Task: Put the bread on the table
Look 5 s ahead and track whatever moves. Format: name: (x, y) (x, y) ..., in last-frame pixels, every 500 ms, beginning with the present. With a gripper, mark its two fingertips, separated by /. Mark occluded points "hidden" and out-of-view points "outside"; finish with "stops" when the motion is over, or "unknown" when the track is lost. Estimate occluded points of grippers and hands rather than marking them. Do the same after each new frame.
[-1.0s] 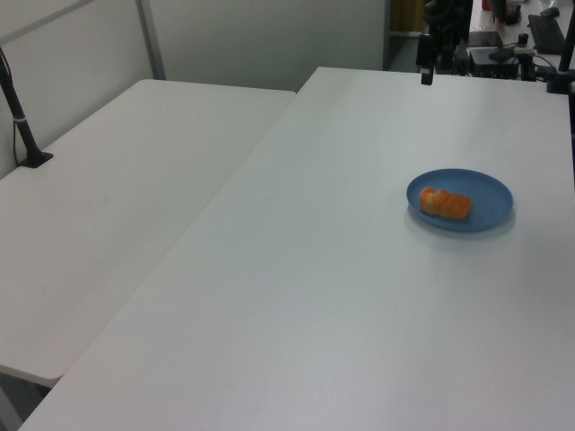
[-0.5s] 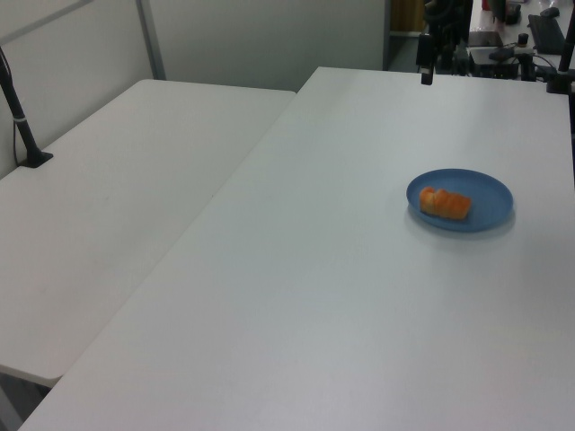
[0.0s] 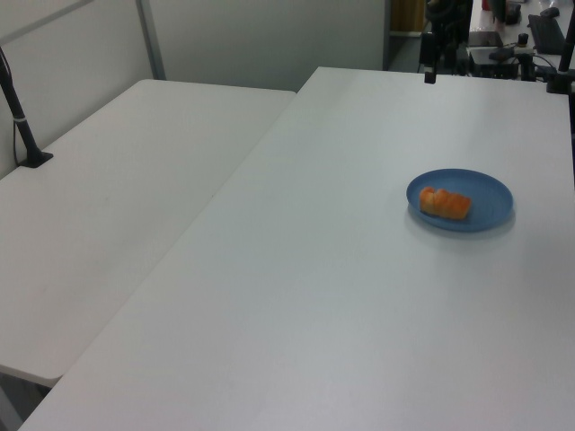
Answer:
golden bread roll: (445, 204) (445, 204) (445, 204) (445, 204) (445, 204) (444, 201) (444, 166) (433, 147) (428, 189) (425, 252) (423, 322)
gripper: (449, 69)/(431, 84) (458, 102)/(443, 118) (453, 149)/(440, 166) (453, 180)/(442, 199) (449, 196)/(440, 210) (445, 203)/(443, 206) (445, 166)/(444, 168) (432, 147)/(431, 150) (430, 190)/(429, 192) (423, 256)/(422, 259) (423, 323)/(422, 327)

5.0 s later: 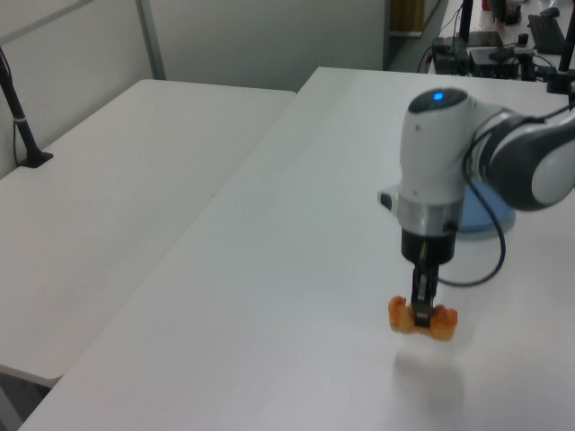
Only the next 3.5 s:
golden bread roll: (422, 320) (434, 350) (430, 332) stops
gripper: (423, 320)/(422, 324) (434, 353)/(434, 358) (431, 330)/(424, 362) (428, 323)/(419, 359) (428, 322)/(419, 359) (425, 237)/(413, 270) (417, 127)/(401, 151) (434, 82)/(418, 101)

